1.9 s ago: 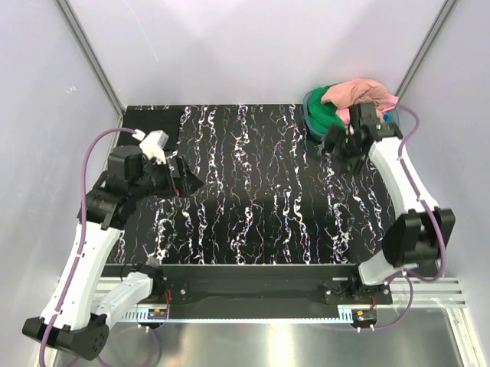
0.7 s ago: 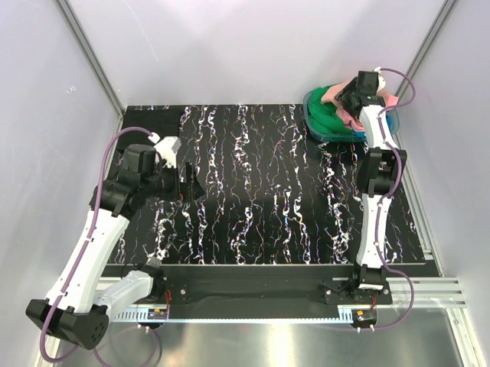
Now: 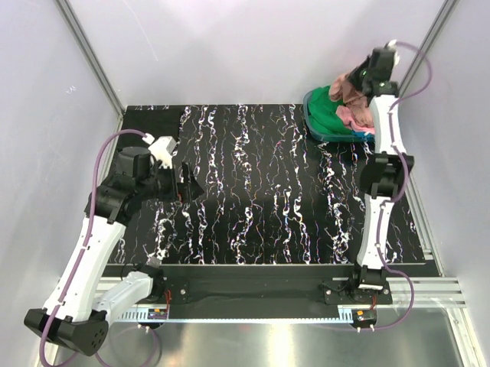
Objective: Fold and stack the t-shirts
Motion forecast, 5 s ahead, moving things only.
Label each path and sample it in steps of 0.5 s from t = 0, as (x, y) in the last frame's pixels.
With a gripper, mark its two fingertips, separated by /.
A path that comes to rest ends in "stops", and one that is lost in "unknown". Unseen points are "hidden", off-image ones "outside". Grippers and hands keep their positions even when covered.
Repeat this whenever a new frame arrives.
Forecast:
salmon-pink printed t-shirt: (355, 95) (364, 79) (299, 179) (286, 197) (286, 197) (286, 197) (283, 196) (270, 200) (270, 214) (262, 192) (259, 175)
robot's left gripper: (179, 189)/(203, 191) (187, 176)/(208, 175) (176, 167)/(198, 165) (217, 206)/(241, 205) (262, 197)/(285, 202) (263, 206)/(279, 210) (261, 198)/(261, 198) (233, 187)/(233, 187) (178, 194)/(178, 194) (163, 187)/(163, 187) (135, 181)/(135, 181)
robot's right gripper: (347, 75)/(347, 75) outside (274, 111)/(277, 113) (285, 194)/(301, 197) (328, 198)/(339, 206) (320, 202)/(334, 212) (321, 196)/(331, 202) (319, 192)/(319, 192) (347, 178)/(347, 178) (338, 148)/(338, 148) (376, 138)/(376, 138)

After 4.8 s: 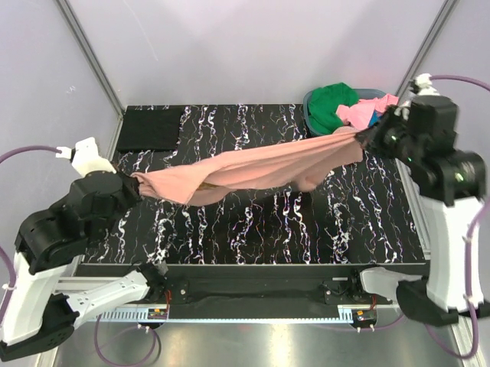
salmon-pink printed t-shirt: (255, 170) (266, 186) (276, 202) (287, 218) (281, 213) (268, 204) (265, 202) (262, 198) (258, 194) stops
robot's left gripper: (136, 179)/(137, 179) (150, 179)/(153, 178) (154, 190)/(171, 186) (206, 231)/(221, 229) (209, 223)/(224, 215) (181, 191)/(196, 183) (166, 221)/(184, 210) (162, 217)/(180, 206) (160, 210)/(178, 199) (162, 225)/(179, 212) (188, 225)/(190, 224)
robot's right gripper: (359, 135)/(359, 135) (349, 121)/(349, 121) (301, 135)/(313, 140) (306, 196)/(318, 199) (311, 207)/(324, 210) (313, 214)/(328, 218) (321, 242)/(330, 248) (324, 237)/(324, 237) (329, 189)/(336, 193) (328, 198)/(340, 206) (325, 202)/(336, 210)

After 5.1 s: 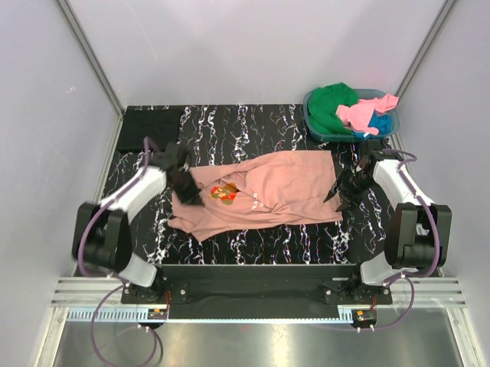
salmon-pink printed t-shirt: (258, 194) (258, 194) (259, 194) (264, 193) (264, 193) (264, 193) (264, 193) (264, 193) (258, 195) (252, 197) (245, 200)
robot's left gripper: (204, 204)/(204, 204) (187, 205)/(206, 193) (174, 226)/(183, 221) (206, 189)/(212, 187) (194, 190)/(201, 188) (191, 197)/(199, 194) (198, 192)/(205, 188) (192, 188)/(199, 185) (198, 194)/(201, 192) (170, 187)/(170, 187) (144, 212)/(144, 212)
robot's right gripper: (325, 201)/(336, 210) (324, 201)/(335, 210) (323, 204)/(334, 212) (323, 204)/(334, 212) (324, 204)/(334, 212) (323, 204)/(334, 212) (323, 204)/(334, 212) (323, 204)/(334, 212) (323, 204)/(334, 212) (323, 210)/(335, 217) (322, 214)/(331, 219)

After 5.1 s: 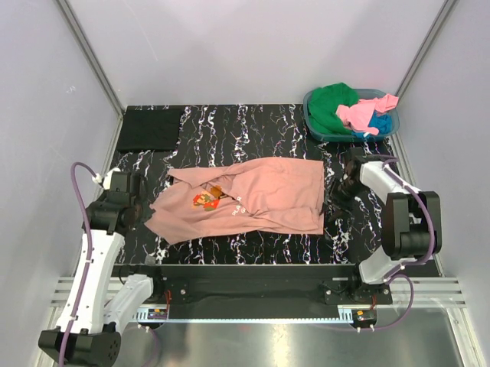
salmon-pink printed t-shirt: (244, 200) (244, 199) (244, 198) (242, 198) (237, 201) (232, 204) stops
robot's left gripper: (145, 216)/(145, 216) (154, 217)/(154, 217) (153, 217)/(153, 217) (137, 222)/(137, 222) (133, 225)/(133, 225) (141, 217)/(141, 217) stops
robot's right gripper: (320, 214)/(328, 219) (306, 212)/(316, 217) (306, 209)/(306, 209) (313, 185)/(313, 185) (310, 166)/(313, 172) (287, 205)/(298, 209) (288, 205)/(296, 208) (277, 173)/(285, 176) (294, 199)/(298, 200) (285, 187)/(286, 188) (279, 170)/(283, 171)

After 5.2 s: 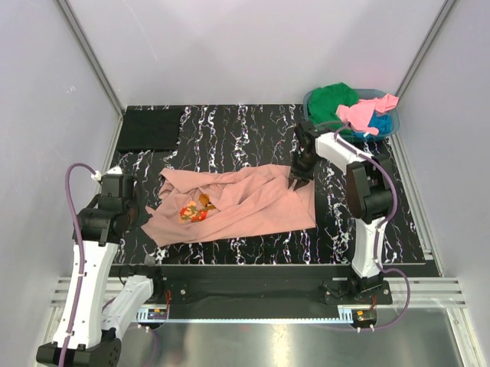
salmon-pink printed t-shirt: (232, 204) (232, 204) (232, 204) (234, 203) (234, 203) (234, 203) (233, 202) (233, 198) (236, 164) (220, 144) (212, 201)
robot's left gripper: (144, 217)/(144, 217) (145, 216)/(145, 216) (145, 215)/(145, 215) (145, 214)/(145, 214) (145, 214)/(145, 214) (145, 213)/(145, 213) (146, 213)/(146, 213) (145, 205)/(145, 205) (131, 154)/(131, 154) (90, 118)/(90, 118) (28, 118)/(28, 118)
robot's right gripper: (289, 188)/(294, 189) (291, 190)/(296, 192) (295, 194)/(296, 194) (300, 190)/(300, 190) (296, 191)/(296, 191) (292, 196)/(294, 196) (292, 196)/(292, 196) (300, 165)/(300, 165) (344, 76)/(344, 76) (359, 64)/(359, 64) (387, 89)/(387, 89)

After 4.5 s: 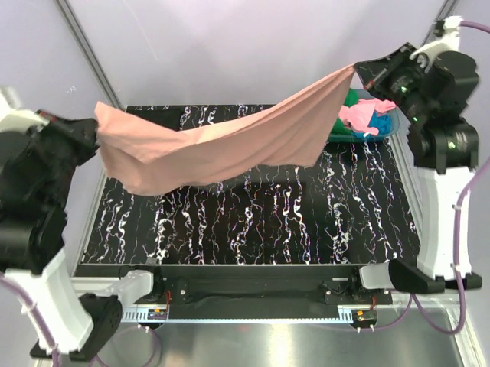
salmon-pink printed t-shirt: (220, 143) (212, 200) (208, 248) (222, 220) (227, 188) (208, 127) (201, 165) (216, 191) (229, 202) (226, 176) (226, 181)
robot's left gripper: (90, 118)/(90, 118) (28, 118)/(28, 118) outside (134, 125)/(134, 125) (156, 112)/(156, 112) (117, 61)/(117, 61) (23, 129)/(23, 129) (76, 115)/(76, 115) (157, 132)/(157, 132) (152, 107)/(152, 107) (154, 127)/(154, 127)
robot's right gripper: (359, 64)/(359, 64) (387, 90)/(387, 90) (399, 174)/(399, 174) (325, 136)/(325, 136) (307, 114)/(307, 114) (321, 84)/(321, 84) (373, 104)/(373, 104) (340, 120)/(340, 120) (305, 129)/(305, 129) (301, 104)/(301, 104) (300, 118)/(300, 118)

